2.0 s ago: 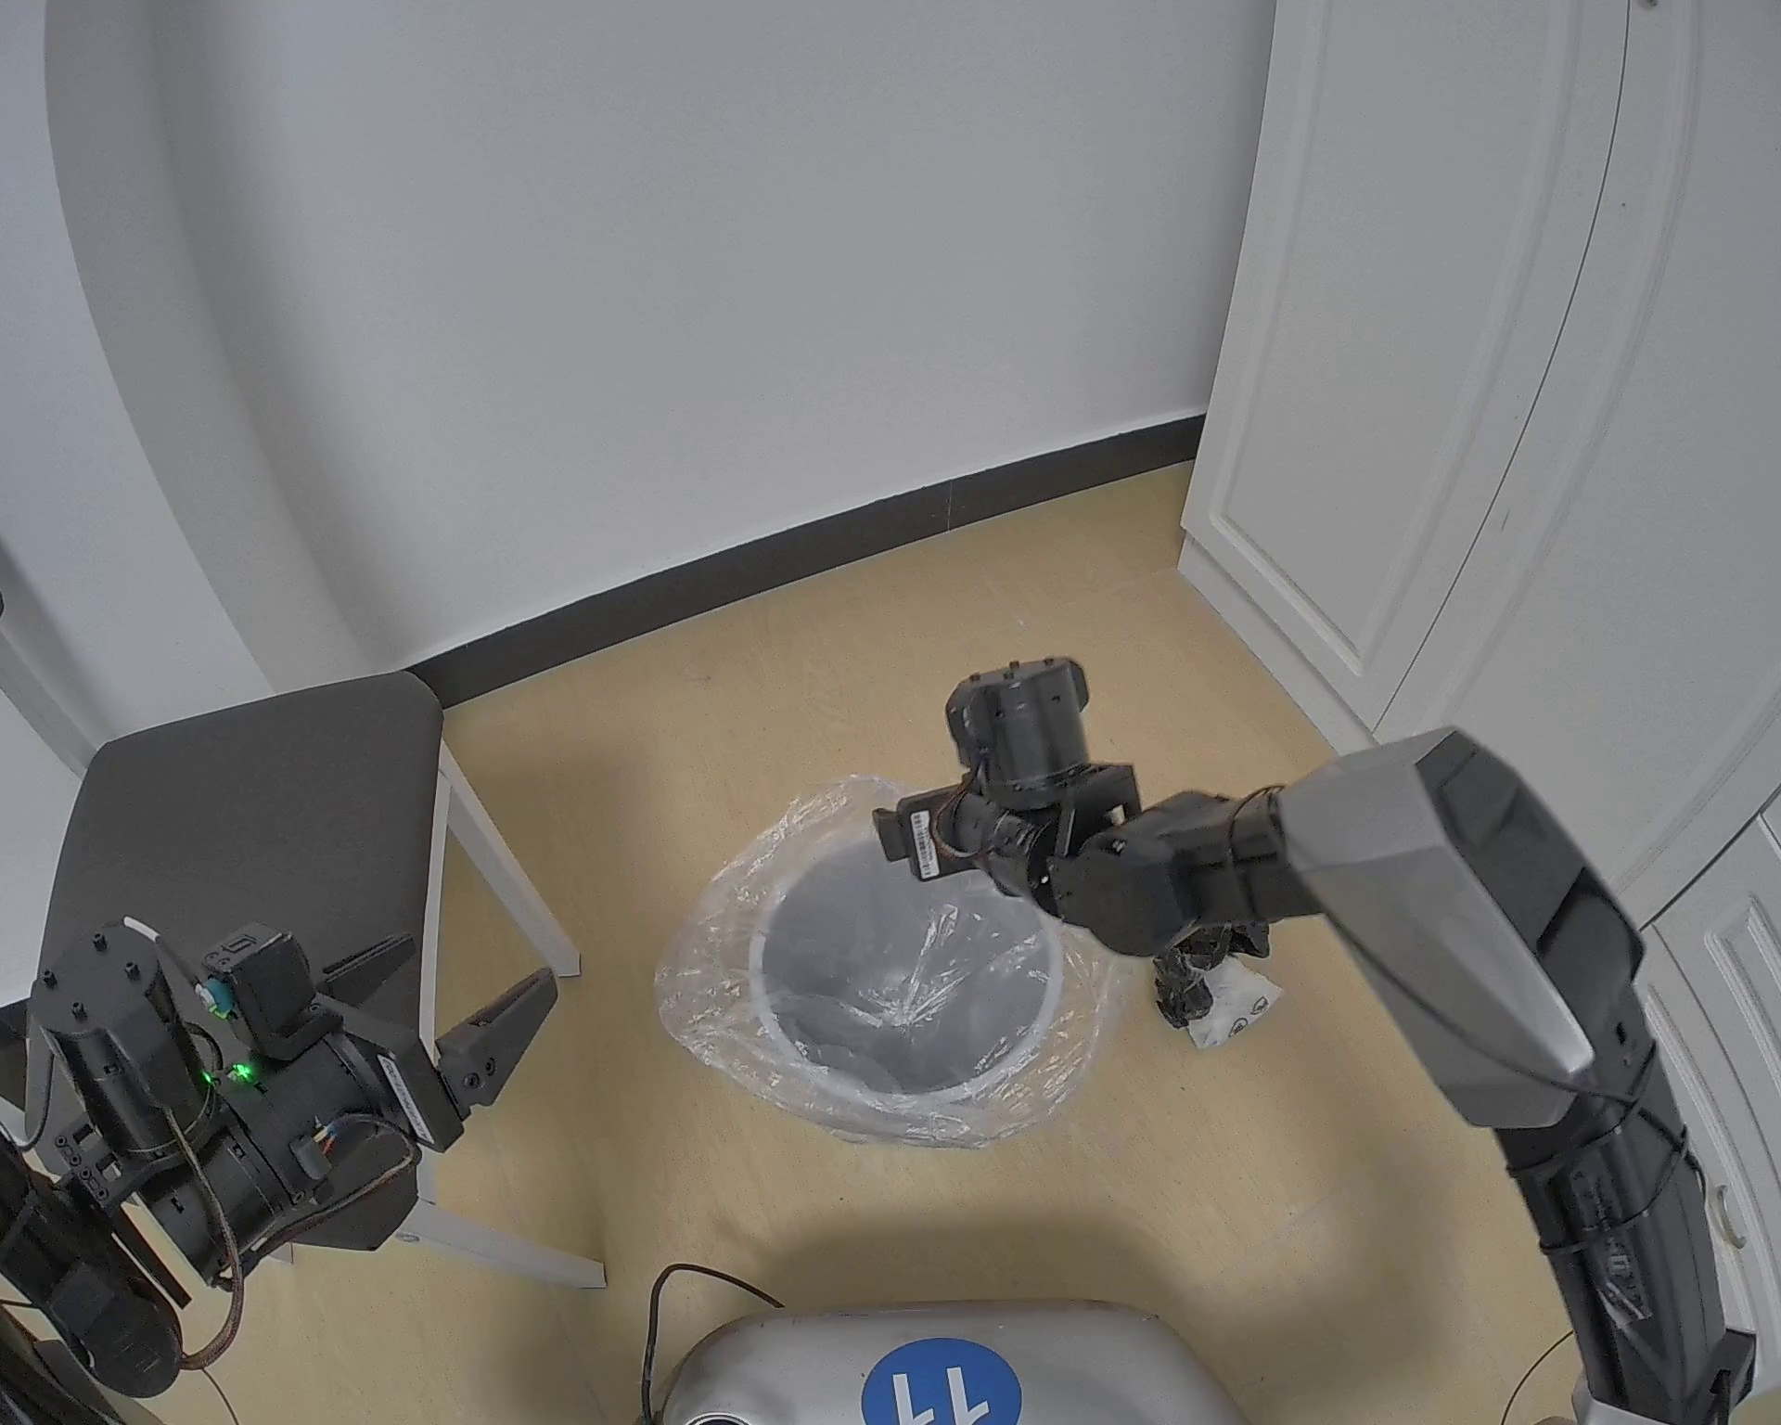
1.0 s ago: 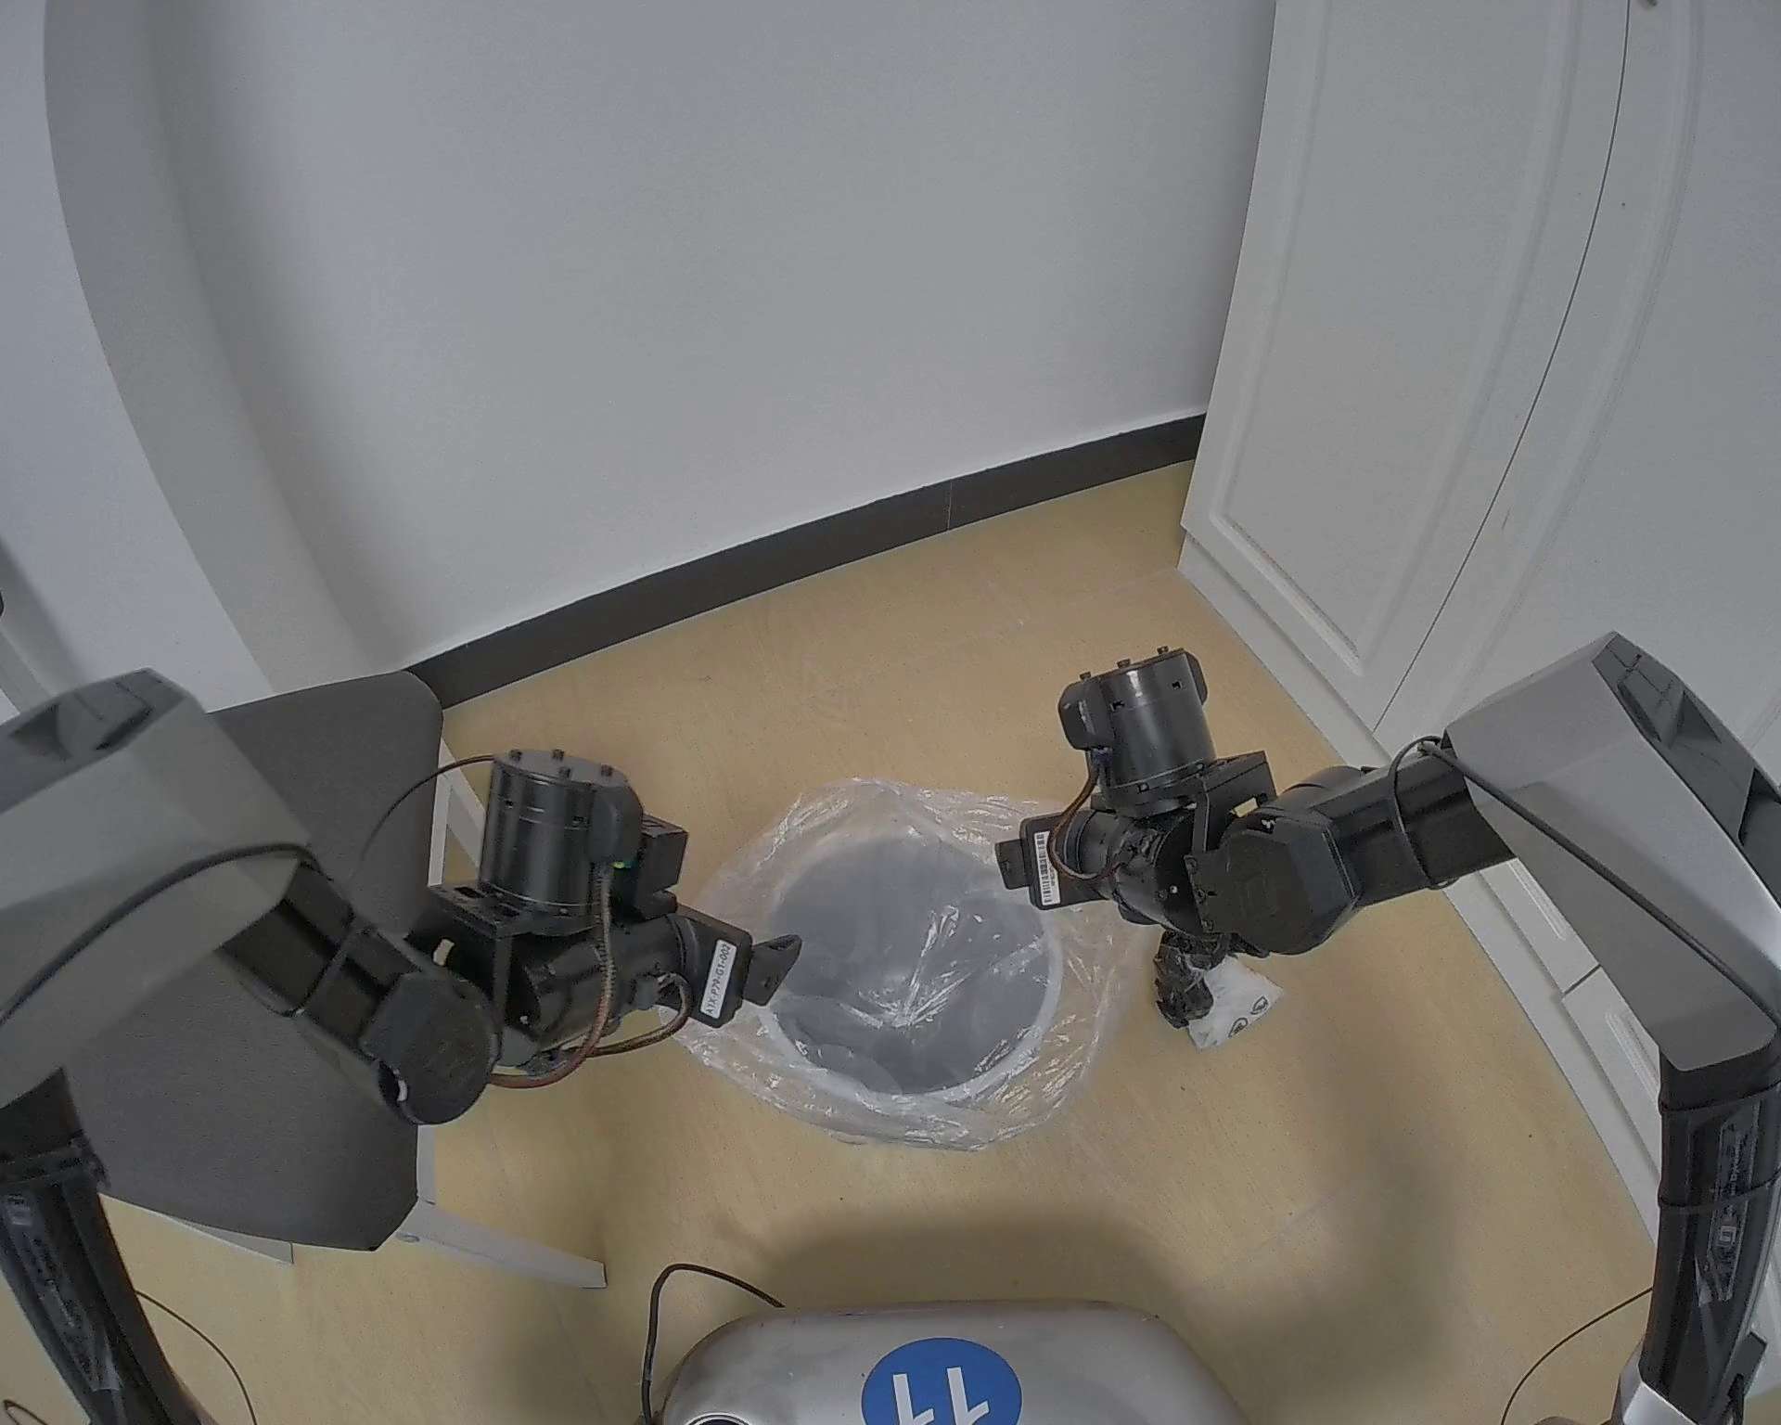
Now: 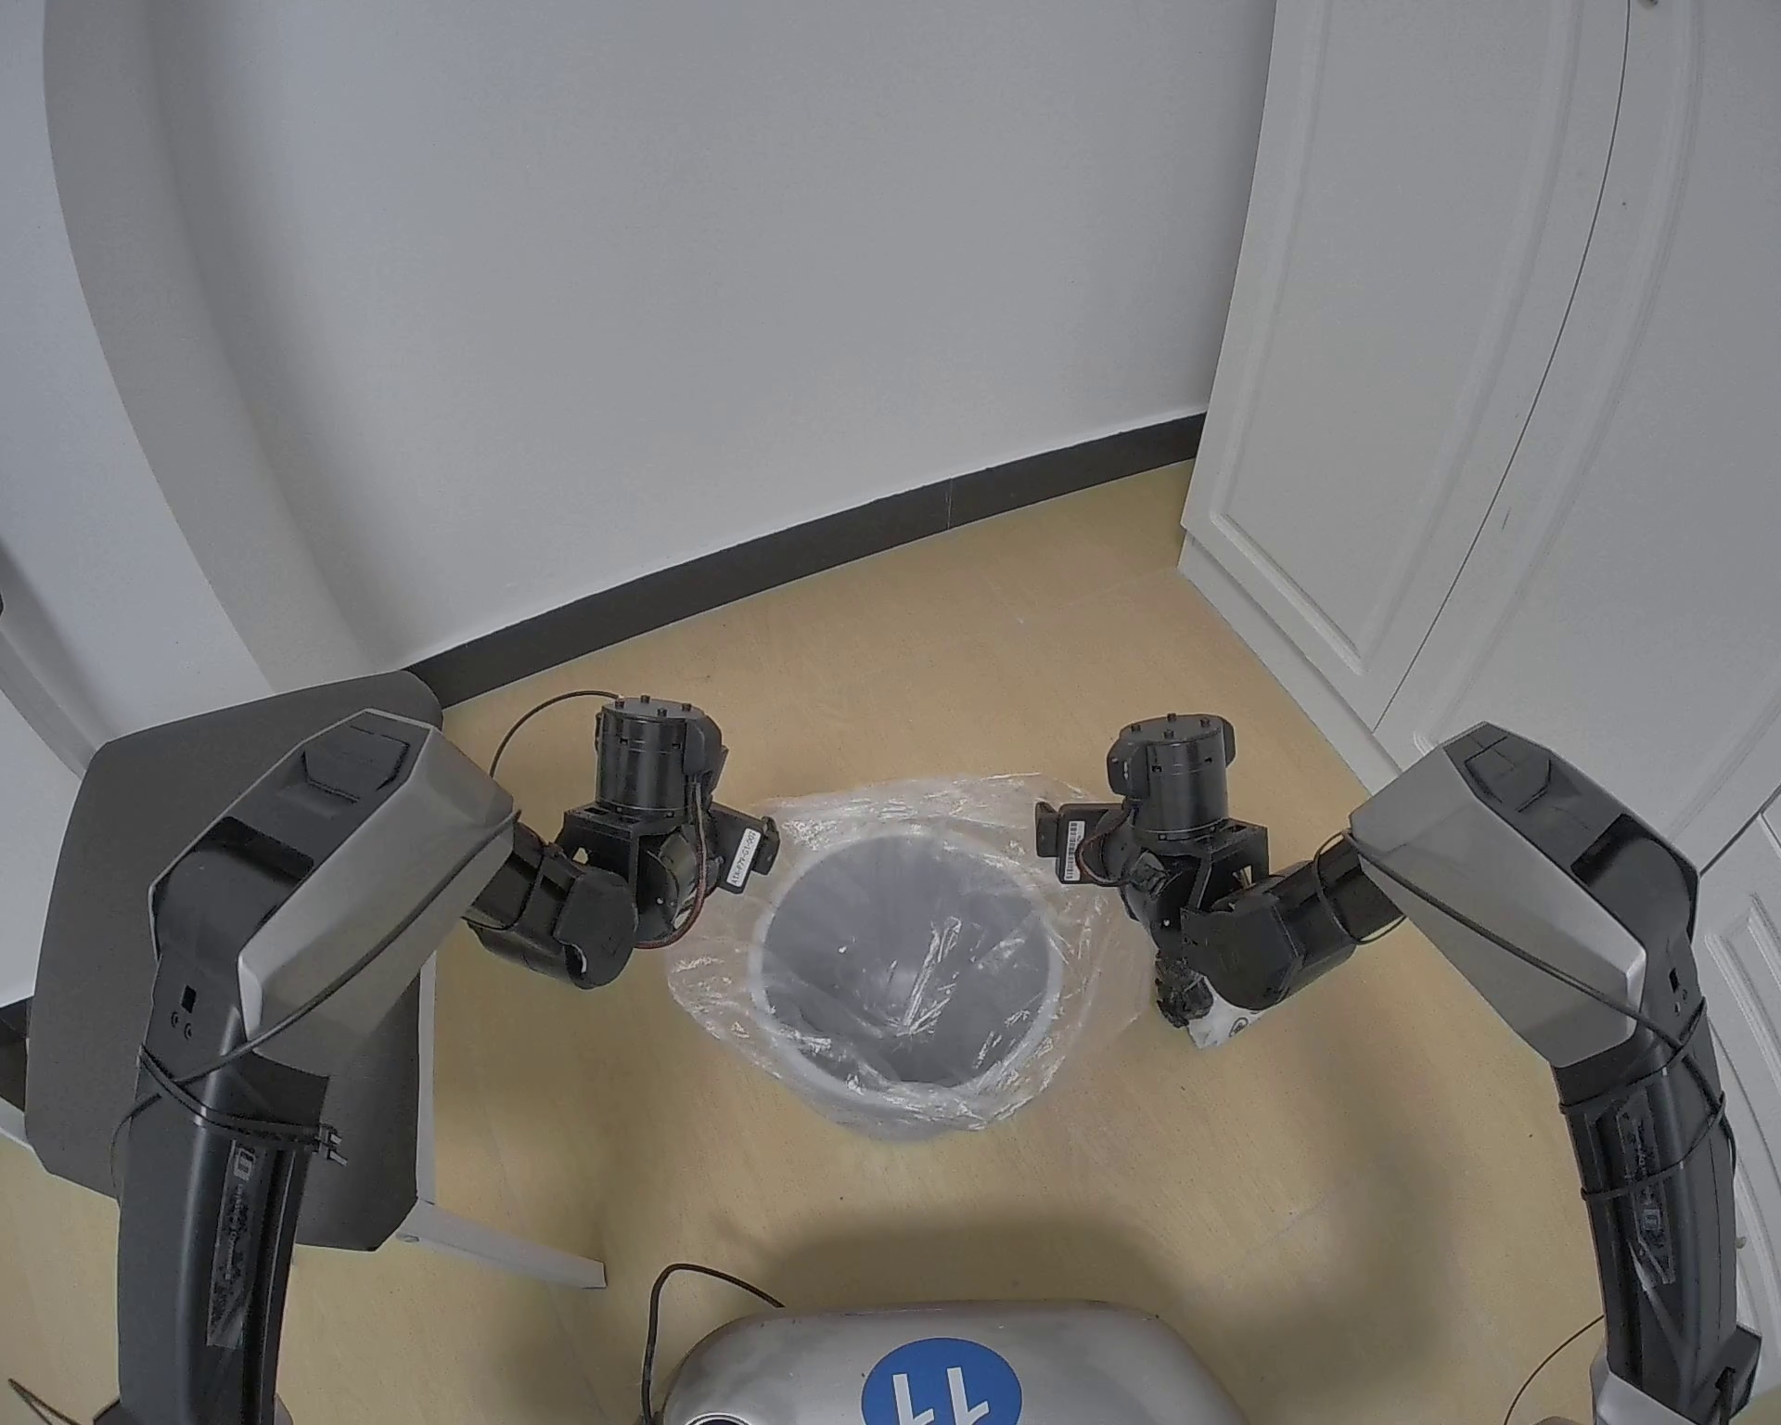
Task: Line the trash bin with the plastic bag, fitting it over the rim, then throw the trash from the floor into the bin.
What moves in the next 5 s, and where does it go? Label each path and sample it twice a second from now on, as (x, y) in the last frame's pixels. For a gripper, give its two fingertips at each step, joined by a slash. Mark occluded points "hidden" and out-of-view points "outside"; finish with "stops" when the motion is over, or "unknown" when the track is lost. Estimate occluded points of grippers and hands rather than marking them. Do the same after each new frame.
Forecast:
gray trash bin: (907, 971) (907, 971) (907, 971) (907, 971) (907, 971) (918, 968) (922, 963) (924, 963) (926, 963) (927, 963) (941, 952)
clear plastic bag: (907, 949) (907, 949) (902, 971) (896, 974) (903, 976) (915, 976) (921, 973) (925, 971) (927, 971) (930, 971) (946, 963)
robot's left gripper: (646, 777)/(760, 822) (662, 766)/(773, 799) (638, 825)/(743, 859) (598, 849)/(709, 882) (583, 899)/(702, 937) (607, 962)/(725, 1006) (609, 936)/(729, 979) (641, 896)/(761, 938) (643, 924)/(759, 963) (647, 943)/(760, 982) (664, 925)/(773, 965)
robot's right gripper: (1046, 807)/(1166, 805) (1057, 803)/(1170, 809) (1069, 858)/(1176, 862) (1073, 859)/(1186, 859) (1059, 918)/(1176, 907) (1068, 965)/(1187, 948) (1078, 939)/(1201, 922) (1111, 920)/(1236, 907) (1140, 934)/(1263, 922) (1136, 960)/(1257, 947) (1143, 993)/(1257, 975)

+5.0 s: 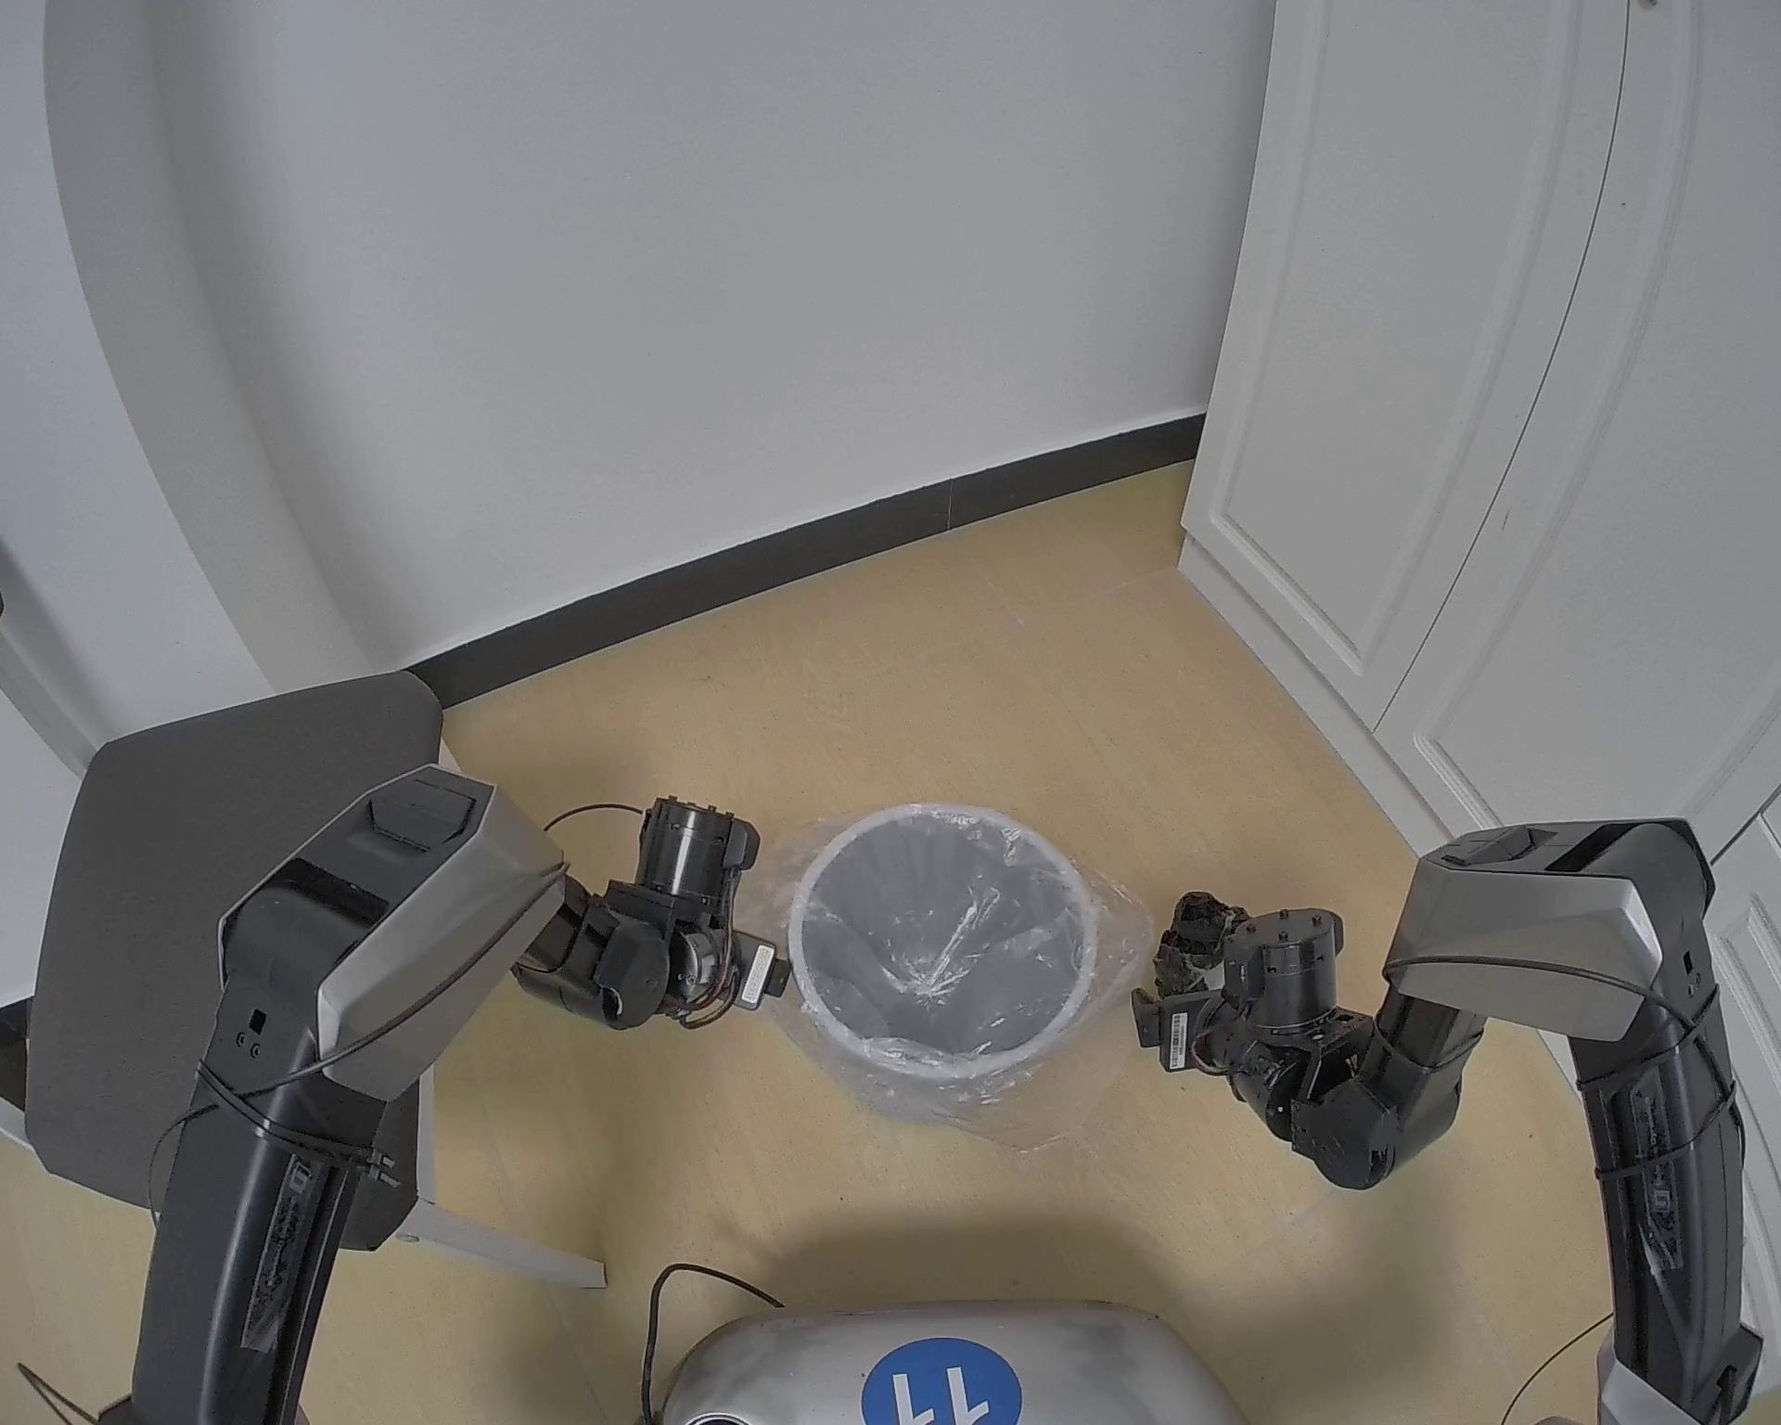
robot's left gripper: (664, 925)/(773, 965) (655, 915)/(758, 949) (643, 944)/(740, 981) (635, 909)/(738, 938) (614, 890)/(728, 920) (788, 868)/(919, 927) (866, 824)/(986, 888) (843, 856)/(946, 921) (849, 892)/(949, 957) (896, 958)/(998, 1028) (917, 902)/(1024, 967)
robot's right gripper: (1143, 993)/(1257, 975) (1120, 995)/(1227, 975) (1113, 998)/(1218, 975) (1126, 1017)/(1230, 989) (1167, 1003)/(1279, 973) (1201, 959)/(1319, 944) (1225, 918)/(1342, 909) (1254, 882)/(1371, 877) stops

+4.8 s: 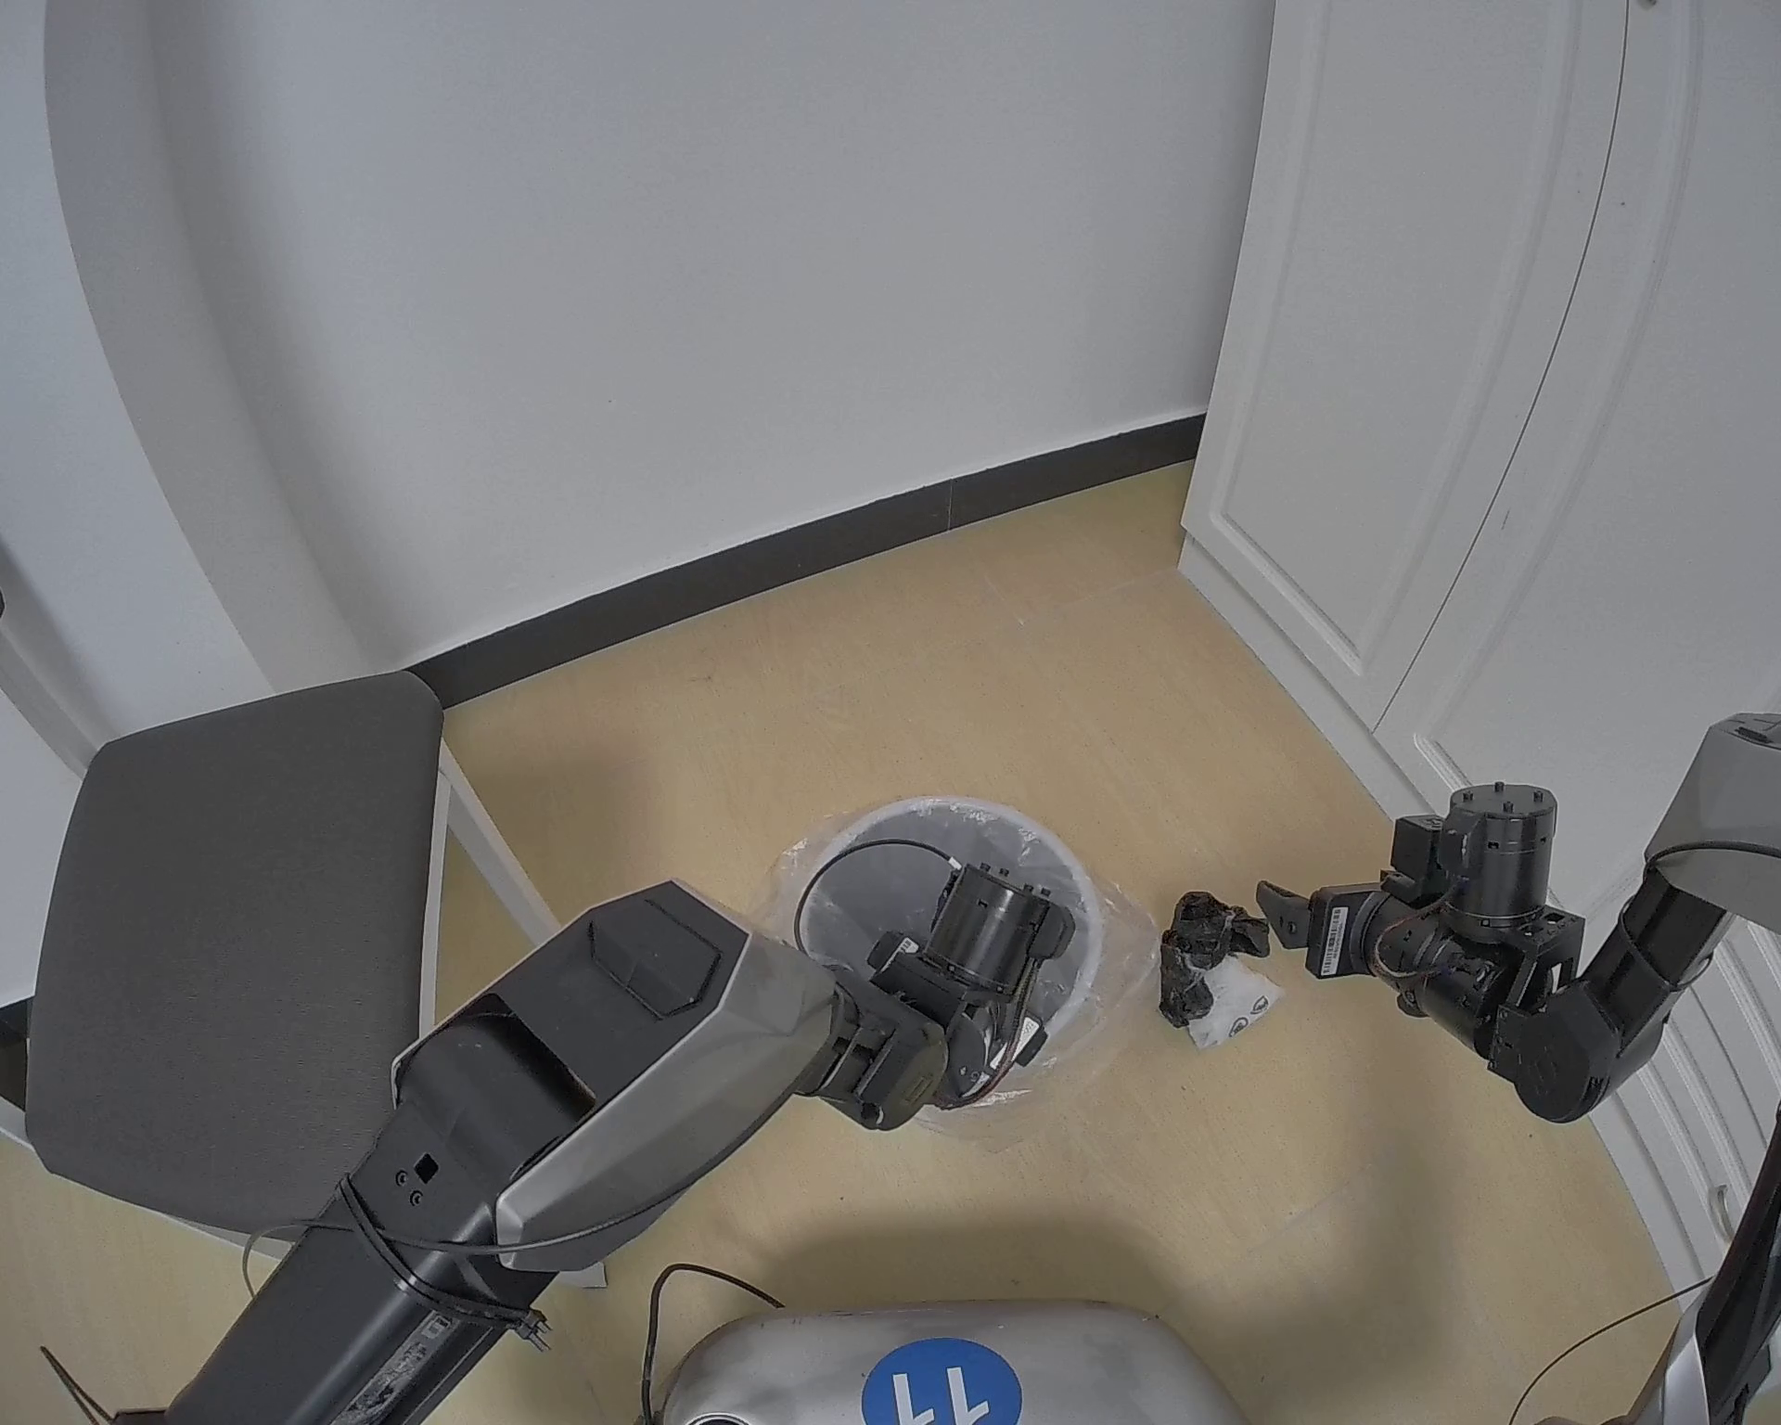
robot's left gripper: (910, 946)/(1014, 1016) (895, 901)/(998, 964) (959, 921)/(1065, 980) (935, 894)/(1045, 950) (901, 882)/(1021, 936) (786, 769)/(938, 804) (635, 738)/(799, 757) (516, 743)/(674, 752) (458, 765)/(619, 773) (382, 809)/(547, 818) (316, 811)/(474, 822)
robot's right gripper: (1266, 888)/(1382, 877) (1265, 889)/(1381, 878) (1263, 891)/(1379, 879) (1265, 890)/(1380, 879) (1234, 936)/(1348, 921) (1170, 938)/(1274, 952) (1122, 940)/(1217, 969) (1093, 938)/(1187, 980) (1114, 982)/(1213, 1021) (1173, 980)/(1281, 1007) (1275, 906)/(1387, 926)

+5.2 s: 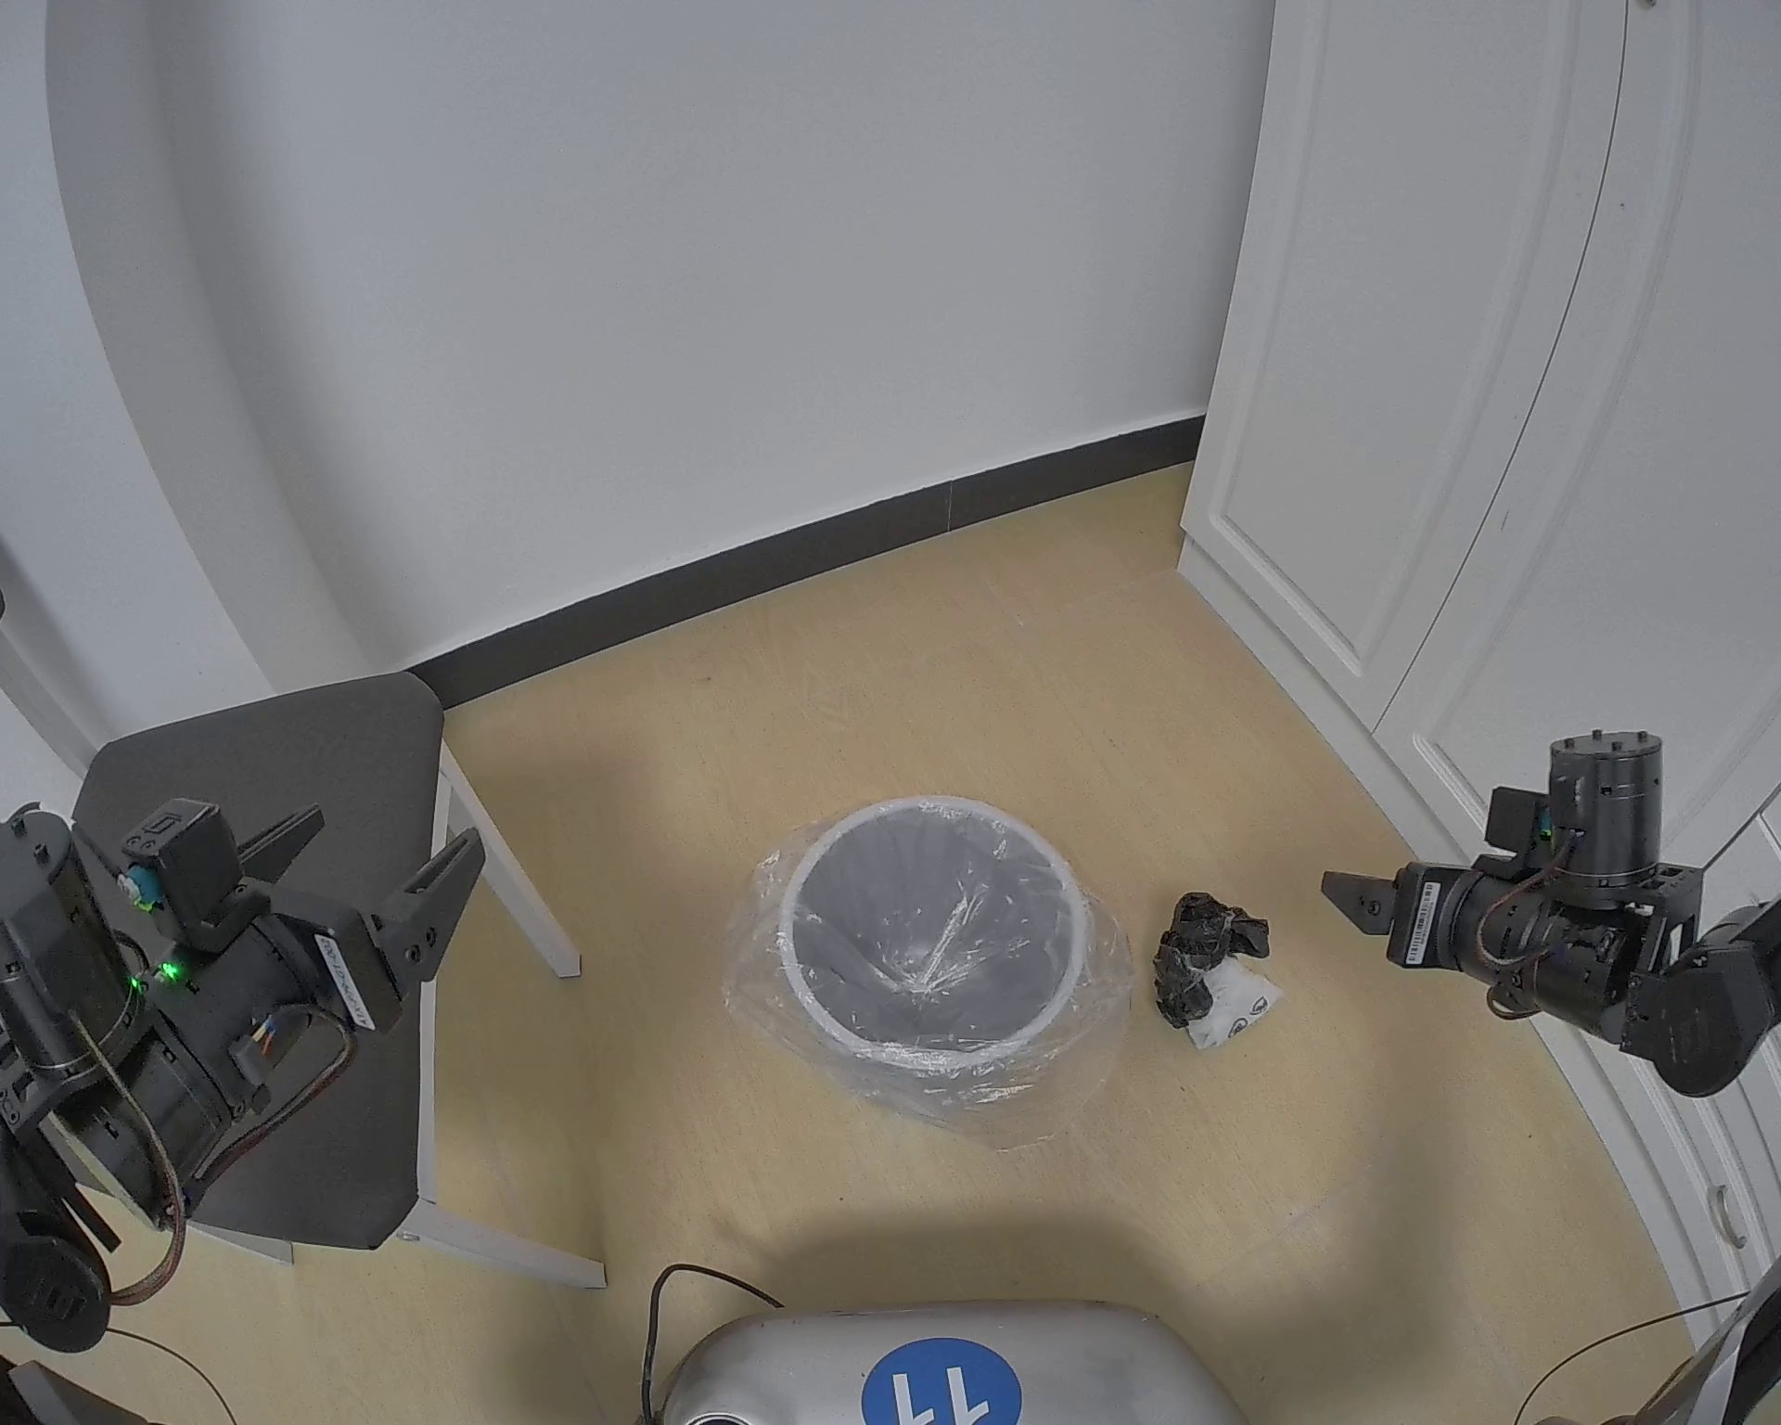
gray trash bin: (932, 943) (932, 943) (931, 921) (930, 887) stops
clear plastic bag: (927, 960) (927, 960) (926, 938) (924, 903) stops
crumpled black wrapper with white label: (1213, 969) (1213, 969) (1208, 948) (1202, 918) stops
robot's left gripper: (317, 818)/(471, 839) (294, 843)/(442, 867) (292, 866)/(439, 895) (301, 863)/(446, 887) (312, 862)/(457, 883) (319, 865)/(464, 887) (330, 868)/(476, 892) (364, 898)/(511, 924) (373, 912)/(519, 938) stops
robot's right gripper: (1330, 880)/(1446, 887) (1378, 833)/(1504, 824) (1375, 817)/(1501, 812) (1380, 841)/(1502, 838) (1364, 850)/(1478, 857) (1316, 825)/(1408, 873) (1240, 761)/(1314, 830) (1201, 808)/(1273, 872) (1201, 839)/(1277, 895) (1203, 835)/(1277, 891) (1196, 858)/(1271, 912)

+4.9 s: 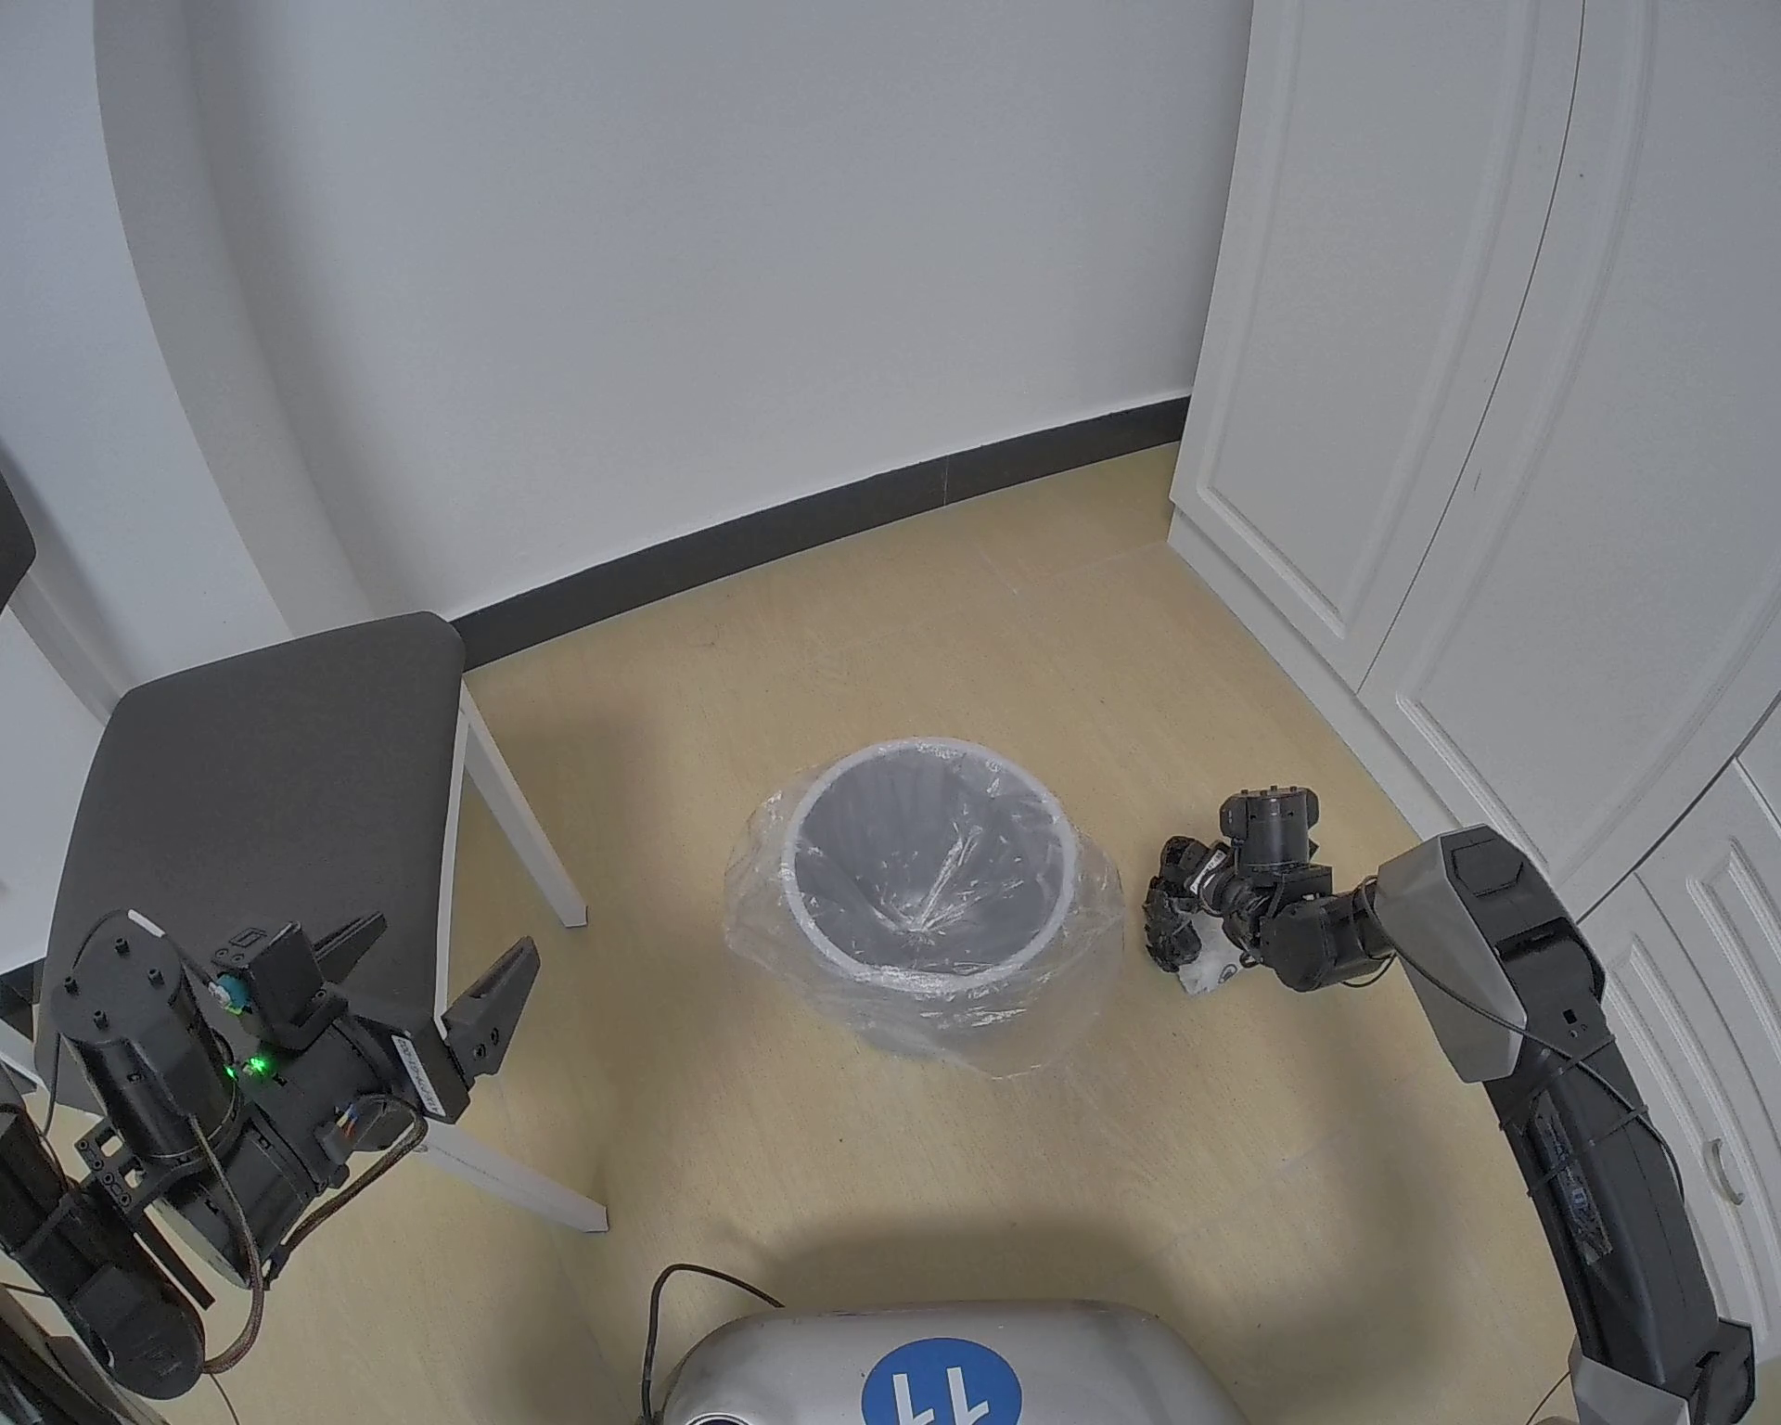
crumpled black wrapper with white label: (1199, 916) (1199, 916) (1199, 916) (1202, 921) (1205, 926) (1207, 931) (1212, 928) (1233, 901) (1253, 831) (1230, 746) (1145, 748)
robot's left gripper: (380, 922)/(526, 948) (381, 923)/(528, 949) (381, 923)/(528, 949) (381, 923)/(527, 949) (381, 923)/(527, 949) (381, 923)/(527, 949) (379, 921)/(526, 947) (378, 918)/(524, 944) (371, 910)/(519, 939) (368, 902)/(520, 940) (340, 875)/(494, 911)
robot's right gripper: (1197, 853)/(1272, 907) (1195, 847)/(1269, 901) (1194, 854)/(1269, 907) (1209, 866)/(1258, 901) (1232, 899)/(1236, 901) (1237, 918)/(1241, 920) (1245, 910)/(1249, 913) (1262, 871)/(1266, 873) (1292, 779)/(1297, 781) (1272, 674)/(1278, 677) (1163, 687)/(1171, 690)

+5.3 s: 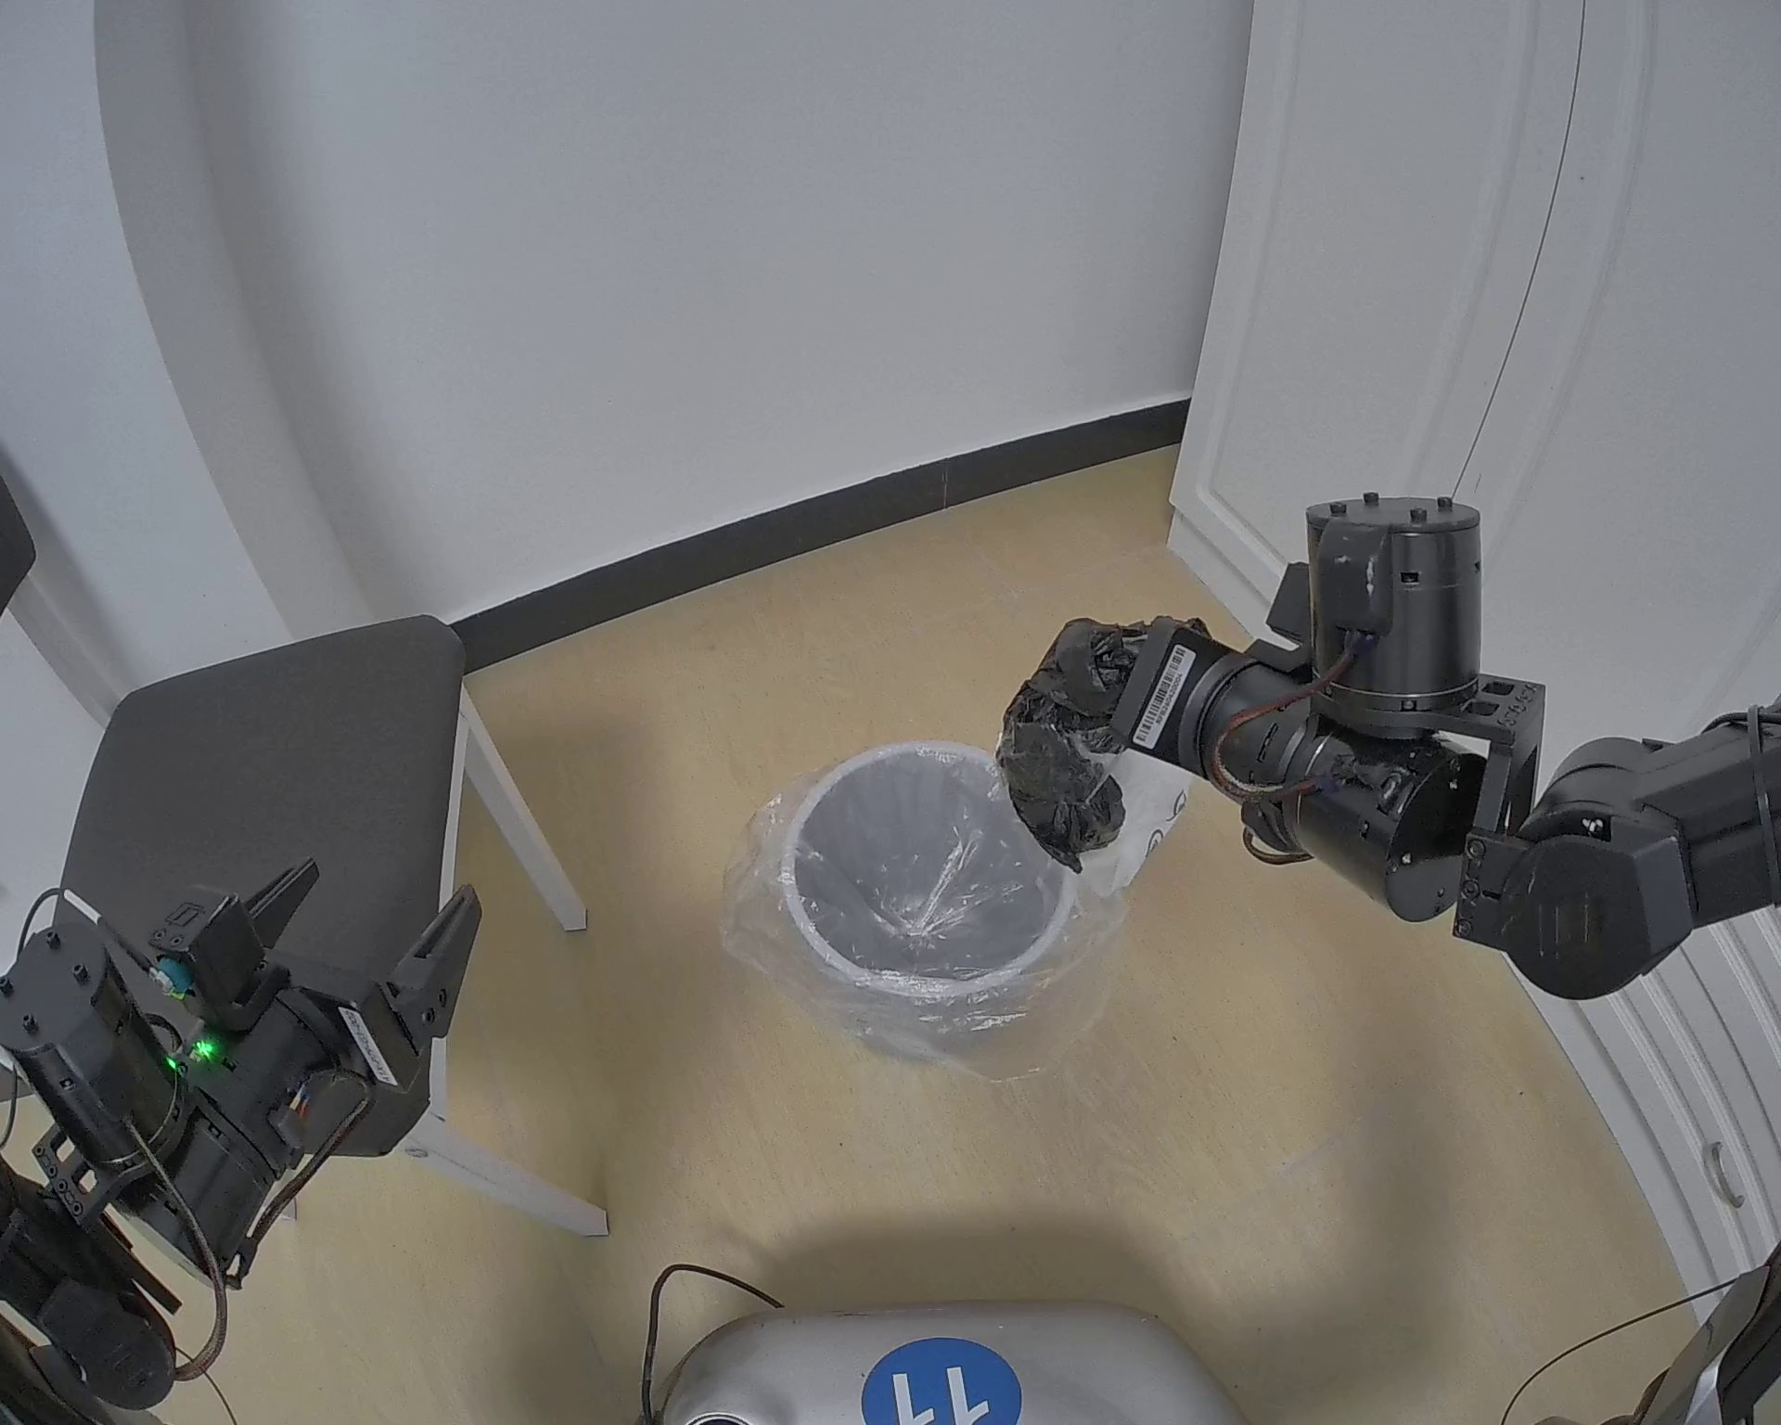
gray trash bin: (930, 885) (932, 924) stops
clear plastic bag: (924, 902) (927, 941) (927, 943) (927, 943) (927, 943) (927, 943) (929, 942) (932, 941) (941, 935) (927, 943) (927, 943)
crumpled black wrapper with white label: (1094, 749) (1058, 687) (968, 733) (912, 808) (892, 880) (906, 927) (955, 942) (1016, 941) (1063, 899) (980, 957) (966, 941)
robot's right gripper: (1144, 668)/(1152, 671) (1103, 615)/(1110, 619) (1000, 650)/(1007, 654) (943, 749)/(949, 751) (909, 828)/(916, 830) (927, 881)/(932, 882) (993, 920)/(998, 920) (1073, 916)/(1079, 916) (1139, 864)/(1144, 864) (1021, 940)/(1026, 940) (1001, 889)/(1006, 890)

